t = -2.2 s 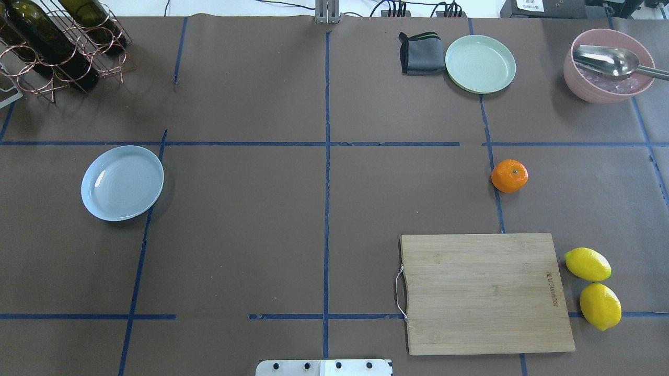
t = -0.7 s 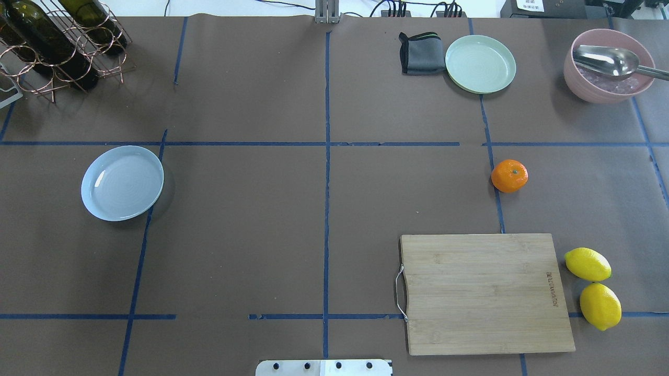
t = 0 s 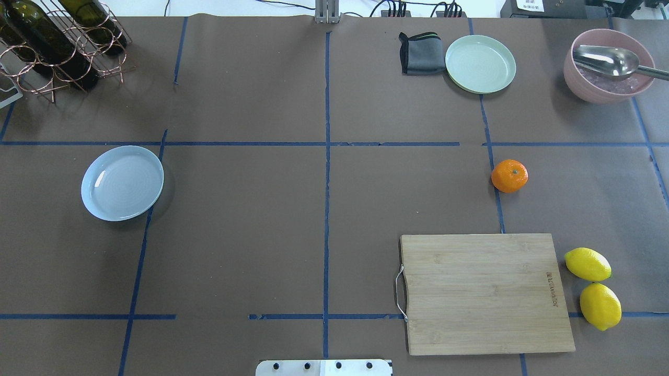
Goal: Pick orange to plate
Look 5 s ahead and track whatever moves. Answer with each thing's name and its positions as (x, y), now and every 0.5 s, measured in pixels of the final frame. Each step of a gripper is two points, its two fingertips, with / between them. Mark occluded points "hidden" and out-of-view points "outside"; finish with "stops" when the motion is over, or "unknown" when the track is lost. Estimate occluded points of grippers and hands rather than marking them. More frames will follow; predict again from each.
light blue plate: (122, 183) (122, 183) (122, 183) (122, 183) (122, 183) (122, 183) (123, 183) (125, 184) (141, 176) (203, 155) (265, 133)
robot's left gripper: outside outside (4, 170)/(40, 171) (43, 189)/(80, 189) (61, 192)/(97, 191) (70, 190)/(98, 190) (77, 189)/(97, 189) (89, 188)/(91, 188) (83, 171)/(84, 171) (106, 120)/(107, 120) (218, 139)/(219, 139)
robot's right gripper: outside outside outside outside outside outside outside outside outside outside (661, 114)/outside

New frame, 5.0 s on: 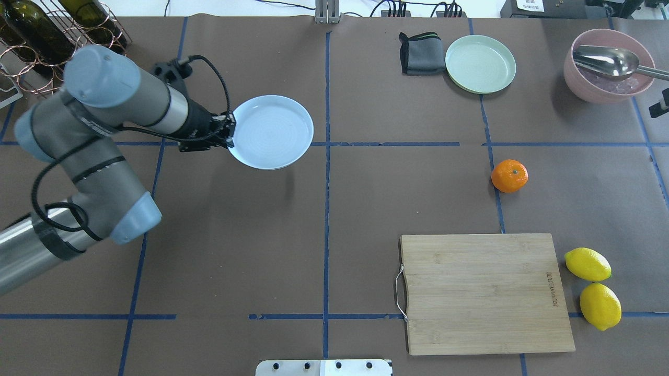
light blue plate: (270, 132) (299, 157) (326, 187) stops
robot's left gripper: (225, 143)/(226, 142) (275, 181)/(276, 180) (289, 201)/(290, 201) (277, 194)/(296, 185) (253, 168)/(290, 150) (238, 155)/(275, 137) (234, 154)/(272, 136) (234, 154)/(272, 135) (234, 154)/(272, 135) (234, 154)/(272, 135) (228, 144)/(267, 125)
robot's right gripper: (657, 113)/outside (615, 111)/(657, 115) (589, 111)/(631, 116) (561, 120)/(603, 124) (526, 136)/(567, 137) (500, 162)/(539, 158) (498, 173)/(535, 168) (495, 181)/(531, 175) (486, 179)/(522, 173) (487, 179)/(522, 172) (487, 173)/(516, 168)

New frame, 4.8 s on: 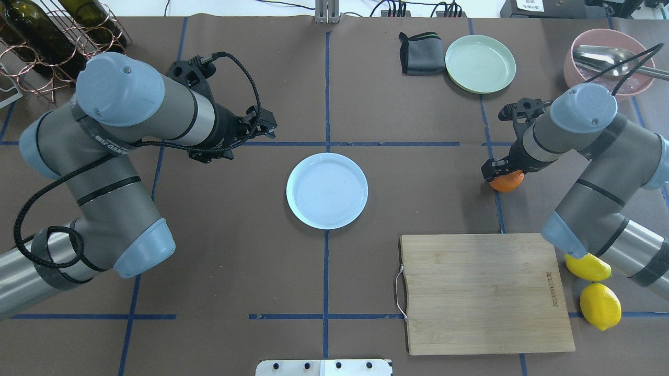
orange: (506, 175) (494, 165) (438, 144) (357, 158) (328, 184) stops
robot's left gripper: (233, 153)/(272, 134) (214, 133)/(255, 118) (149, 106)/(193, 102) (46, 78)/(95, 87) (5, 69)/(55, 82) (0, 73)/(50, 86) outside/(17, 89) outside outside outside outside
robot's right gripper: (489, 178)/(519, 172) (479, 165)/(509, 160) (423, 146)/(453, 144) (342, 157)/(373, 157) (313, 185)/(343, 183) (312, 190)/(343, 187) (309, 168)/(348, 167) (386, 131)/(428, 125) (522, 111)/(563, 101) (657, 119)/outside outside

